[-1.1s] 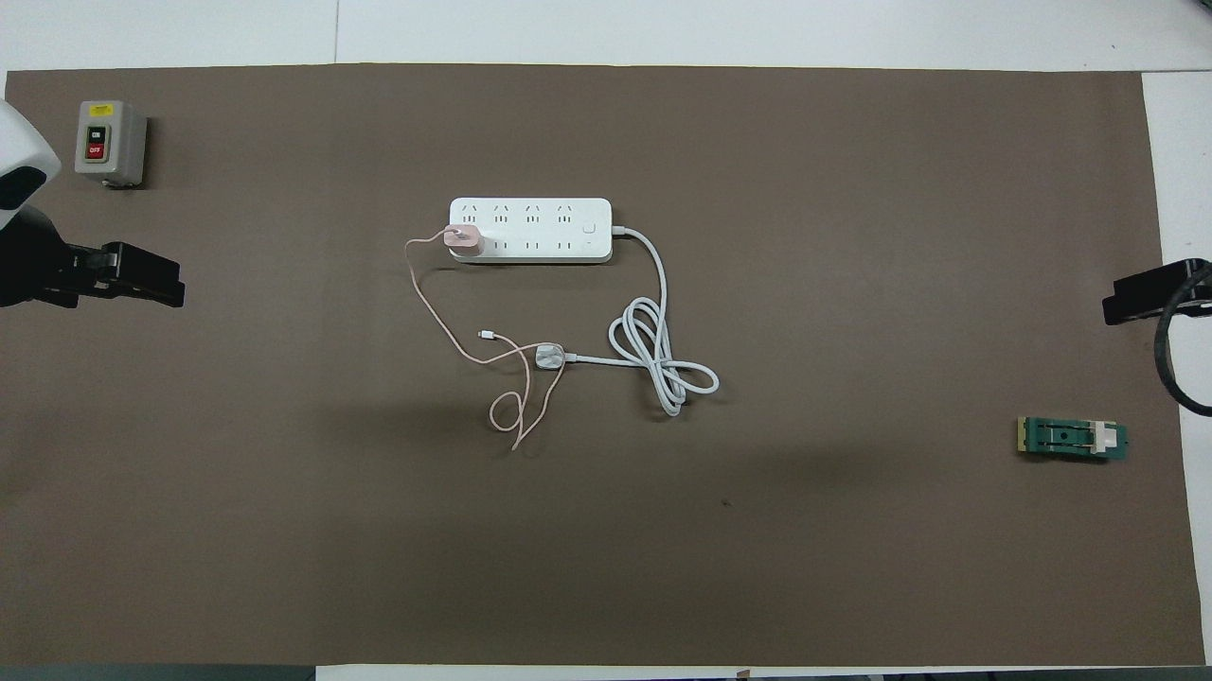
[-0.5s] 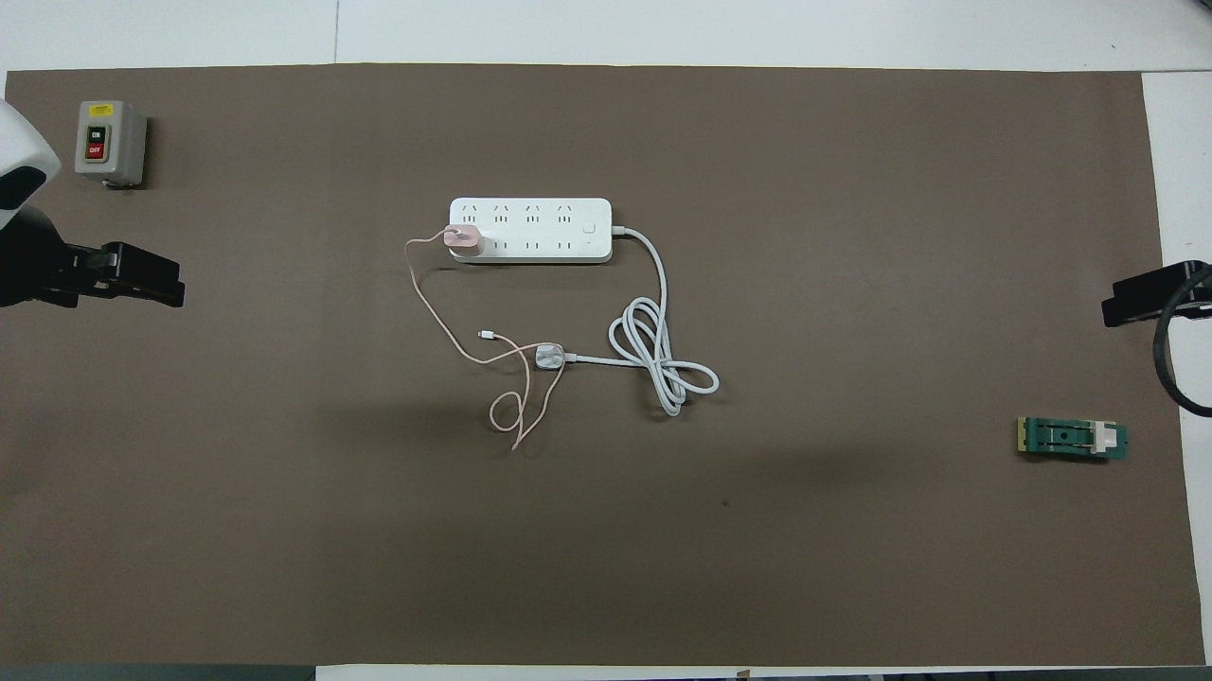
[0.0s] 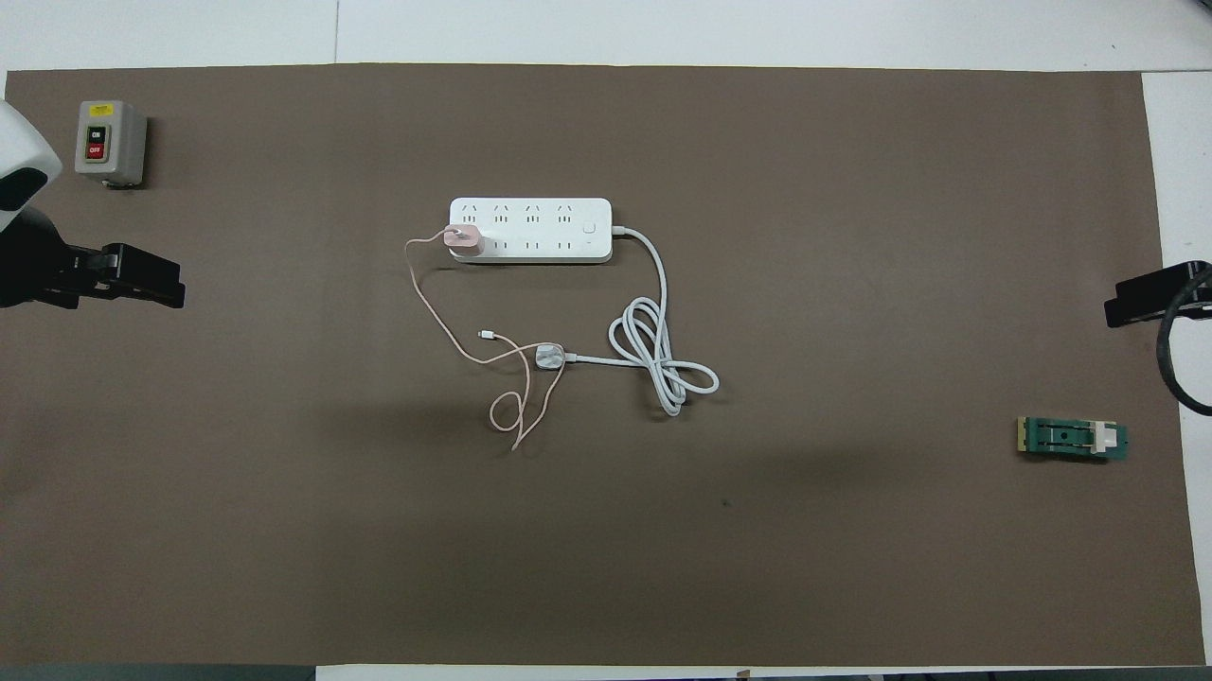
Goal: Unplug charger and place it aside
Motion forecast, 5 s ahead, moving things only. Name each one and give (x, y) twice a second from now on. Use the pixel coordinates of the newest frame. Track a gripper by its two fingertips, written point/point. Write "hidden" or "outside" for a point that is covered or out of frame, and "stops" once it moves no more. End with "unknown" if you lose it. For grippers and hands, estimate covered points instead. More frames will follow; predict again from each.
pink charger with cable: (464, 238) (464, 238) (464, 238) (464, 238) (464, 238) (464, 238) (464, 238) (464, 238) (464, 238) (423, 208) (244, 220)
robot's left gripper: (173, 295)/(74, 297) (185, 273)/(93, 315) (322, 237)/(275, 309) (404, 202)/(403, 272) (440, 192)/(443, 261) (452, 211)/(454, 275) (461, 228)/(462, 268) (461, 232)/(461, 254) (461, 232)/(461, 254) (420, 201)/(421, 223) (244, 212)/(236, 237)
robot's right gripper: outside/(1115, 313) (1156, 321)/(1050, 305) (926, 325)/(852, 272) (718, 298)/(684, 226) (598, 284)/(587, 216) (570, 270)/(564, 208) (570, 256)/(566, 194) stops

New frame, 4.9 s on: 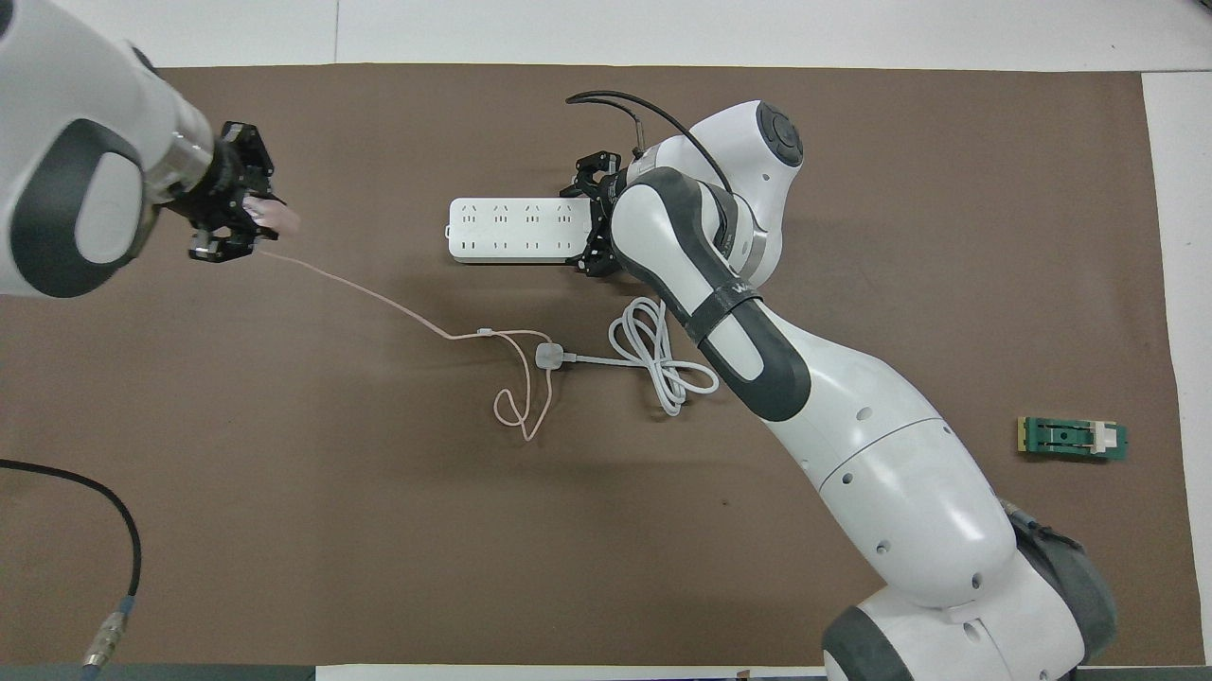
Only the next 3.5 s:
pink charger with cable: (271, 216) (90, 251) (216, 293) (197, 323) stops
robot's left gripper: (281, 206)/(276, 231) (101, 242)/(87, 267) (154, 239)/(124, 287) (145, 240)/(72, 295) (125, 291)/(27, 323) (125, 312)/(20, 327) (122, 311)/(17, 322) (130, 312)/(25, 317)
robot's right gripper: (570, 259)/(564, 198) (584, 221)/(580, 152) (743, 188)/(732, 103) (922, 210)/(882, 123) (1123, 216)/(1033, 179) outside/(1141, 273) outside/(1162, 293) outside/(1157, 294)

